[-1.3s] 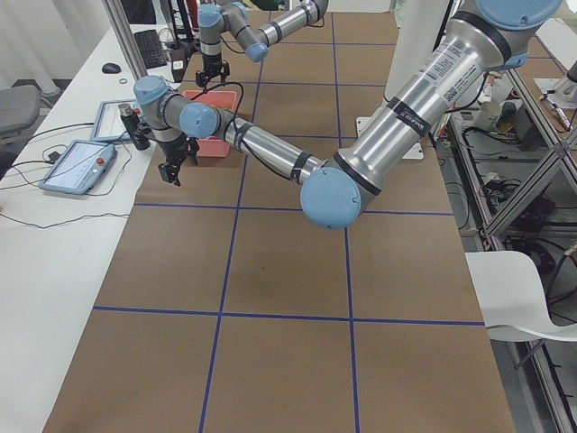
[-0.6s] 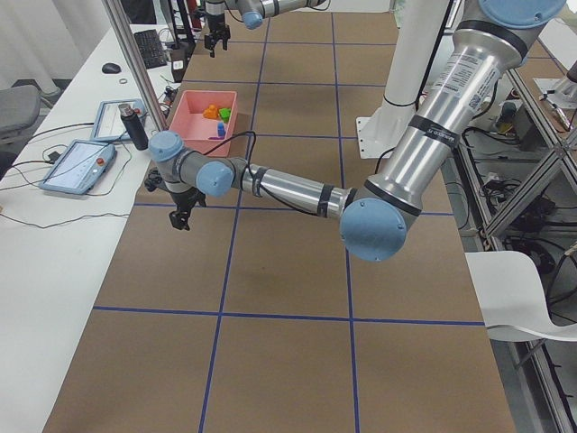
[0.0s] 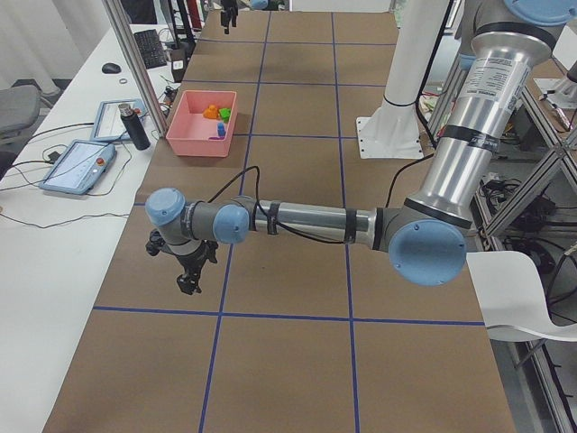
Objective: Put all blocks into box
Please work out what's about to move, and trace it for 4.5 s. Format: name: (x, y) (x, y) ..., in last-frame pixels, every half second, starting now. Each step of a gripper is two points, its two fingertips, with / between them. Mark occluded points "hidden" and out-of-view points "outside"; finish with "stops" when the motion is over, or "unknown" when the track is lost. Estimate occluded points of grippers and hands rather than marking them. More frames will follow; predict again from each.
robot's left gripper: (198, 289)/(213, 262) (210, 315)/(224, 283) (220, 307)/(234, 276) (234, 300)/(245, 269) stops
robot's right gripper: (227, 35)/(234, 28) (248, 13)/(250, 6) (272, 7)/outside (279, 7)/outside (280, 9)/(281, 1) stops

